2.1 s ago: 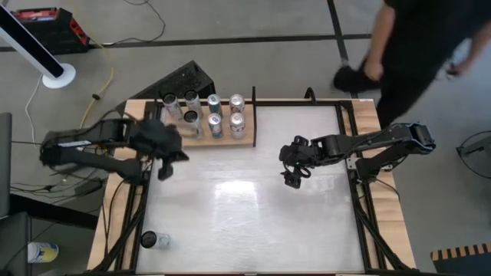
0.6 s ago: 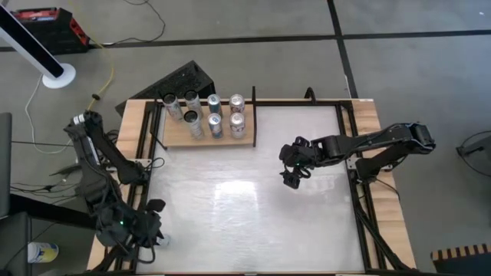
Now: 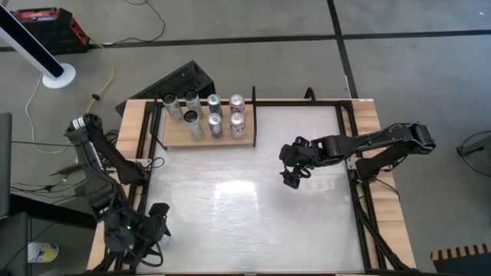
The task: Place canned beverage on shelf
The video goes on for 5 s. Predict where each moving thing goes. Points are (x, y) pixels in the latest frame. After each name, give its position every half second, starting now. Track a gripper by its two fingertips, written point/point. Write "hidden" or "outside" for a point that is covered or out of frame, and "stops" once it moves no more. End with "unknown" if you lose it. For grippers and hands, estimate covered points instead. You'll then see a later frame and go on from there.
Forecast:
robot's left gripper: (171, 237)/(161, 255) (164, 237)/(156, 254) (159, 230)/(152, 248) (156, 232)/(150, 250) (156, 234)/(150, 252) (157, 236)/(150, 253) (159, 235)/(152, 253) (157, 234)/(151, 252) stops

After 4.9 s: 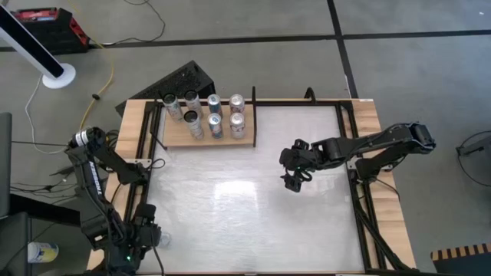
silver beverage can with black lid: (155, 240) (155, 240) hidden hidden hidden hidden (171, 127) stops
robot's left gripper: (157, 231)/(151, 248) (156, 231)/(151, 249) (154, 232)/(150, 249) (153, 230)/(150, 245) (169, 199)/(164, 213) (184, 157)/(179, 170) (175, 127)/(171, 140) (169, 114)/(166, 126) (172, 116)/(168, 127) stops
robot's right gripper: (280, 178)/(285, 160) (280, 177)/(285, 160) (280, 177)/(285, 160) (280, 177)/(285, 160) (280, 177)/(285, 160) (281, 177)/(285, 159) (281, 171)/(284, 153) (282, 169)/(285, 151) stops

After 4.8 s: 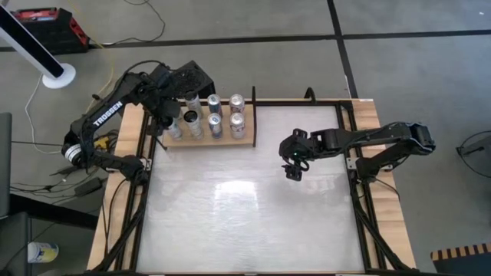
robot's left gripper: (171, 117)/(168, 128) (171, 116)/(168, 129) (172, 113)/(169, 126) (173, 113)/(170, 126) (177, 109)/(174, 123) (191, 120)/(187, 134) (198, 148)/(195, 161) (203, 164)/(201, 171) (192, 166)/(192, 166) (191, 165)/(191, 165) (194, 168)/(194, 168)
robot's right gripper: (282, 167)/(285, 149) (282, 167)/(285, 149) (282, 167)/(285, 149) (282, 167)/(285, 149) (282, 167)/(285, 149) (282, 162)/(285, 144) (297, 161)/(300, 143) (302, 158)/(305, 143) (306, 150)/(307, 147) (304, 158)/(304, 158) (303, 164)/(303, 161)

